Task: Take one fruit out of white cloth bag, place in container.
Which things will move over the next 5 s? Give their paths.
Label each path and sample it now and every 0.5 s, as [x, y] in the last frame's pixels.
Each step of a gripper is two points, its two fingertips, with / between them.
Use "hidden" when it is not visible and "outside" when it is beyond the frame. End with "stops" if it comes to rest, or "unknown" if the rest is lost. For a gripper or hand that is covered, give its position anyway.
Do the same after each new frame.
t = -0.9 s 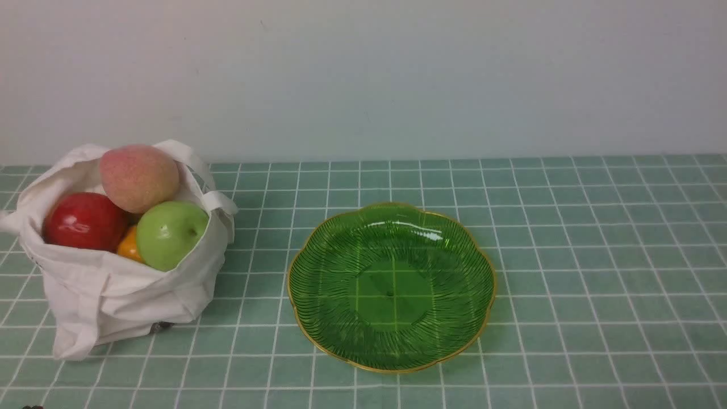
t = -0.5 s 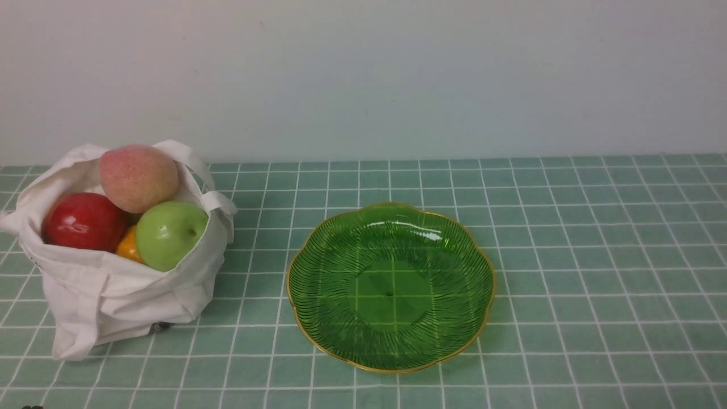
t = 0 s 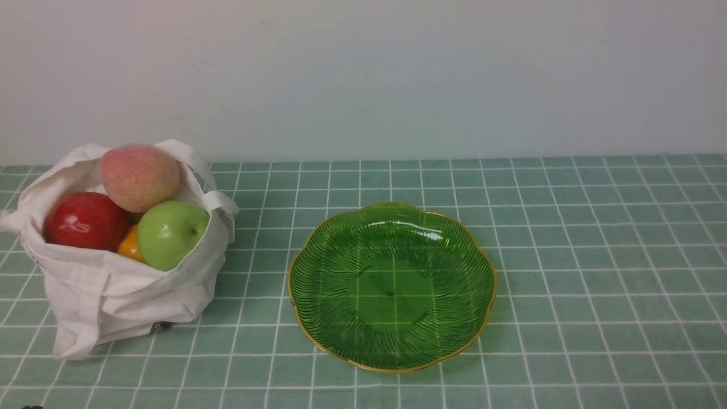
robot's left gripper: outside outside [37, 371]/[37, 371] outside [102, 186]/[102, 186] [91, 142]/[125, 142] [88, 157]/[154, 156] [86, 161]/[152, 158] [107, 159]/[169, 164] [111, 180]/[169, 188] [97, 174]/[152, 184]

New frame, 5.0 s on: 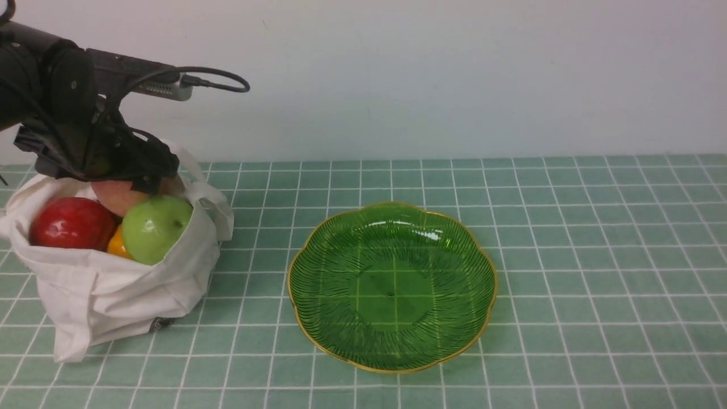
pink peach: [136, 187] [136, 140] [348, 251] [364, 287] [374, 295] stops
robot's left gripper: [97, 174]/[152, 184] [93, 129]/[158, 132] [313, 232]/[364, 249] [323, 279]/[378, 299] [291, 210]/[305, 216] [16, 29]/[16, 29] outside outside outside outside outside

